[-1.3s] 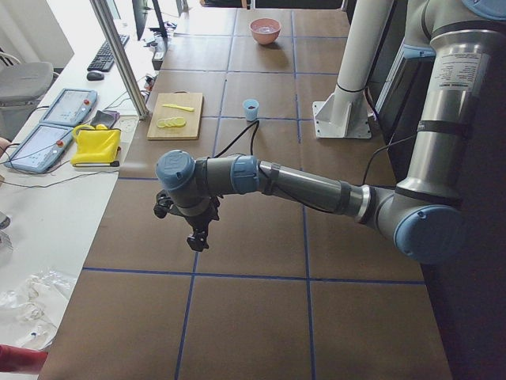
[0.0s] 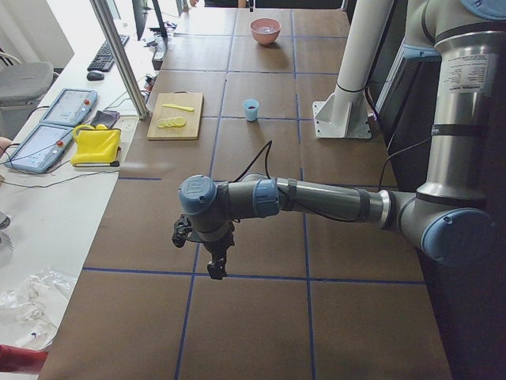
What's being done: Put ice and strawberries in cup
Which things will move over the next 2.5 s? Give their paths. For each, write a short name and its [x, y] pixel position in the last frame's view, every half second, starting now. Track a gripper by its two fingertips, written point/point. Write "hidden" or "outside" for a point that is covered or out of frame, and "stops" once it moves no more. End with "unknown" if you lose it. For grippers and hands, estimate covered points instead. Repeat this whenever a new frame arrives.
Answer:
robot's left gripper: [225, 274]/[232, 246] [229, 272]/[234, 243] [226, 274]/[231, 245] [222, 278]/[229, 250] [220, 286]/[228, 258] [219, 286]/[228, 258]

